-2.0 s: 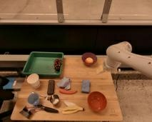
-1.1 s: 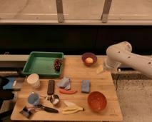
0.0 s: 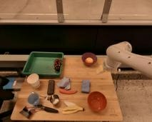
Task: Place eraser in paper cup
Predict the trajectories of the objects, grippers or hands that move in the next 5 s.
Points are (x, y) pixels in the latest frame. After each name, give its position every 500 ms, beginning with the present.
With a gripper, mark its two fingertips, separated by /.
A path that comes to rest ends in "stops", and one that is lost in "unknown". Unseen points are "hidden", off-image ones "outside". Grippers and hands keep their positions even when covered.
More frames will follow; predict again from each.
robot's right gripper: (99, 73)/(115, 72) (94, 73)/(110, 70) (80, 71)/(94, 65) (69, 72)/(82, 64) (69, 72)/(82, 64) (64, 73)/(77, 65) (50, 78)/(63, 68) (49, 79)/(62, 68) (45, 85)/(57, 74) (44, 89)/(56, 78) (44, 89)/(57, 79)

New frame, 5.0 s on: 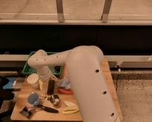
dark rectangular eraser: (51, 87) (51, 87) (51, 87) (51, 87) (53, 88) (53, 85) (51, 79) (46, 71) (36, 68) (28, 70) (27, 72)
robot's right gripper: (44, 89)/(57, 79) (46, 89)/(59, 80) (47, 90)/(59, 82) (51, 88)/(56, 85) (52, 86)/(53, 85) (52, 83)/(53, 83) (51, 76)/(52, 76) (46, 67)/(46, 66) (34, 64)/(35, 63) (25, 66)/(26, 65) (24, 68)/(25, 67)

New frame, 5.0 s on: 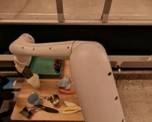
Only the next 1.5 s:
dark rectangular eraser: (27, 72) (29, 74) (30, 76) (32, 77)
robot's right gripper: (24, 68)/(25, 67) (25, 71)/(29, 67) (23, 74)/(34, 65) (25, 75)/(36, 66)

